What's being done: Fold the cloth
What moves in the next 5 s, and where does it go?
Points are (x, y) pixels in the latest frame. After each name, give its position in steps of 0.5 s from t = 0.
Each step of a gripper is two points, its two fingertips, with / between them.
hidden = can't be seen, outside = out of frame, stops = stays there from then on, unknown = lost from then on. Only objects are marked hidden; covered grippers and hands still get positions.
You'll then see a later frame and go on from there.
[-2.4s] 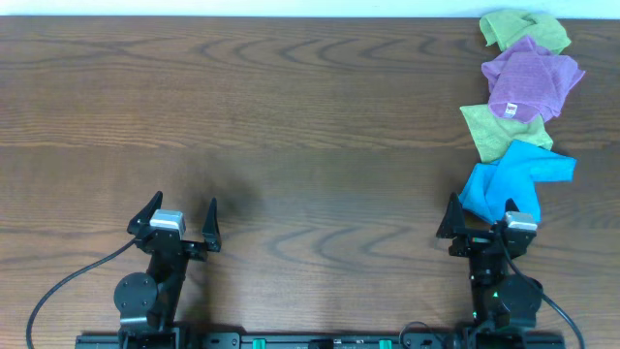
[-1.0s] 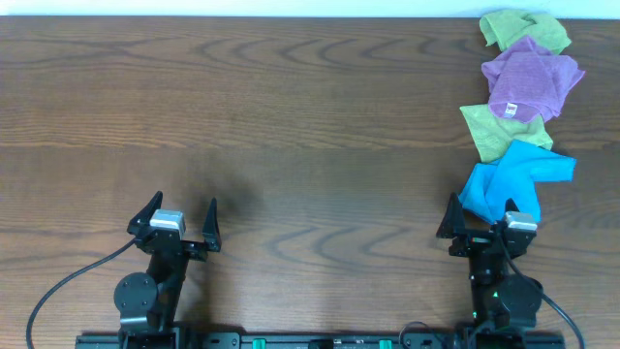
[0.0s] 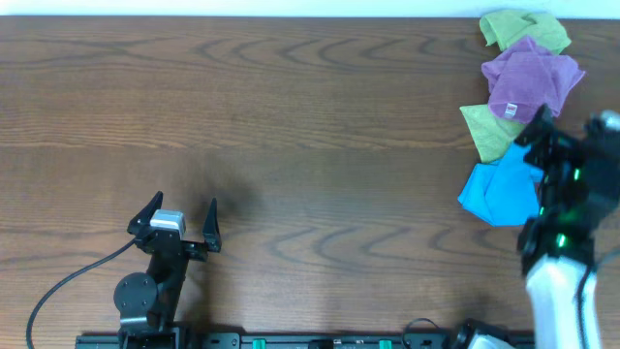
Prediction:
green cloth: (505, 128) (505, 128) (505, 128) (505, 128) (507, 123) (488, 113) (383, 91) (396, 74) (369, 109) (327, 135) (327, 135)
right gripper: (544, 107)/(592, 118) (515, 123)/(545, 138) (521, 138)/(541, 149) (533, 143)/(542, 149) (542, 114)/(546, 120) (526, 77)/(528, 83) (419, 38)/(419, 45) (419, 25)/(419, 31) (356, 67)/(374, 83) (316, 108)/(340, 126) (331, 151)/(349, 160)

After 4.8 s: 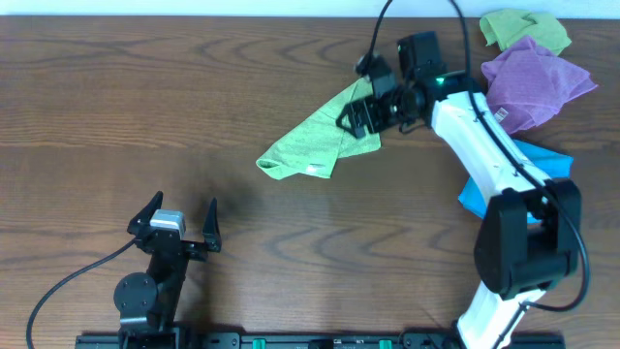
green cloth: (327, 135) (327, 135) (327, 135) (327, 135) (327, 135) (327, 135) (327, 135) (327, 135) (327, 135) (326, 134) (305, 121)
right gripper: (337, 122)/(355, 136) (322, 161)/(340, 173) (316, 164)/(334, 180) (312, 169)/(330, 184) (309, 170)/(326, 184) (309, 169)/(326, 183) (310, 169)/(325, 181) (312, 170)/(322, 178) (315, 171)/(320, 176) (314, 170)/(318, 174) (292, 126)/(296, 129)

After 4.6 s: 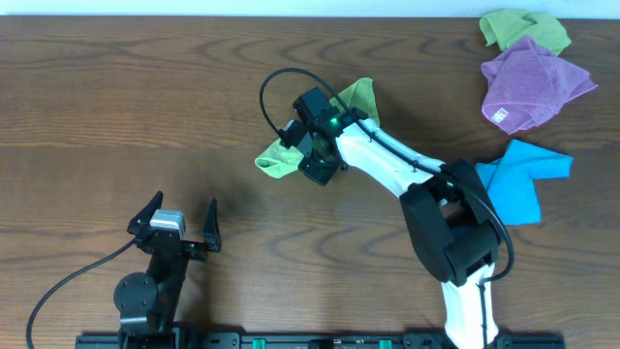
green cloth: (325, 134) (299, 118) (277, 106) (261, 115) (245, 124) (246, 128) (321, 113) (302, 150) (274, 193) (279, 202) (282, 195)
right gripper: (314, 170)/(318, 174) (287, 115)/(291, 118) (267, 93)/(271, 96) (266, 89)/(270, 92) (265, 85)/(269, 88) (273, 81)/(277, 85) (321, 77)/(325, 81) (324, 124)/(330, 127) (308, 172)/(322, 176) (303, 198)/(322, 204) (309, 202)/(324, 208)

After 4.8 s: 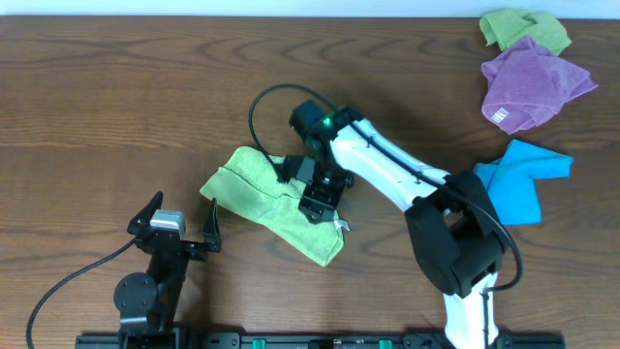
green cloth: (279, 202) (287, 185) (295, 168) (347, 122) (350, 132) (344, 148) (341, 158) stops
right gripper: (305, 215)/(323, 221) (314, 183)/(326, 188) (322, 150)/(330, 155) (372, 94)/(377, 97) (354, 121)/(363, 128) (326, 156)/(340, 168) (310, 177)/(326, 191) (311, 177)/(325, 188) (315, 179)/(324, 186) (318, 180)/(324, 185) (313, 174)/(326, 184)

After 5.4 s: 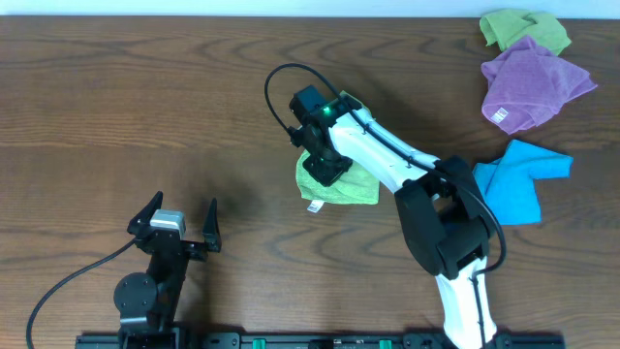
green cloth: (342, 159) (344, 159) (376, 154) (410, 140) (419, 136) stops
left gripper: (160, 192)/(214, 199) (160, 192)/(214, 199) (160, 192)/(214, 199) (160, 192)/(214, 199) (160, 192)/(214, 199) (160, 192)/(214, 199) (163, 191)/(217, 200) (168, 187)/(221, 198) (175, 171)/(225, 184) (207, 131)/(250, 143) (283, 90)/(316, 106)
right gripper: (314, 172)/(325, 181) (325, 171)/(330, 174) (393, 141)/(396, 145) (437, 88)/(440, 93) (444, 79)/(443, 92) (428, 75)/(424, 94) (424, 77)/(421, 99) (440, 83)/(437, 106) (441, 92)/(437, 117) (441, 94)/(434, 117) (449, 84)/(443, 101)

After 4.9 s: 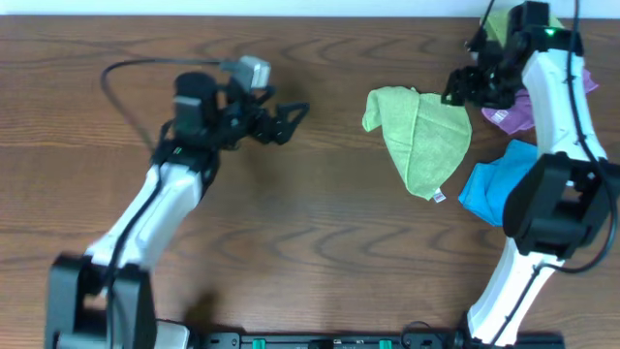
green cloth: (423, 135) (423, 135) (423, 135) (423, 135) (423, 135) (406, 127) (364, 130) (322, 133) (305, 134) stops
left gripper: (273, 90)/(308, 106) (321, 91)/(349, 106) (369, 93)/(389, 107) (378, 94)/(392, 105) (373, 98)/(377, 102) (341, 96)/(345, 100) (307, 105)/(310, 110) (274, 115)/(275, 120) (272, 104)/(276, 121) (292, 93)/(297, 111) (290, 114)/(290, 124)
right gripper: (449, 84)/(443, 103) (448, 83)/(445, 96) (447, 81)/(448, 89) (447, 80)/(449, 87) (446, 80)/(448, 87) (447, 79)/(449, 85) (416, 80)/(419, 87) (385, 81)/(389, 88) (373, 81)/(377, 87) stops

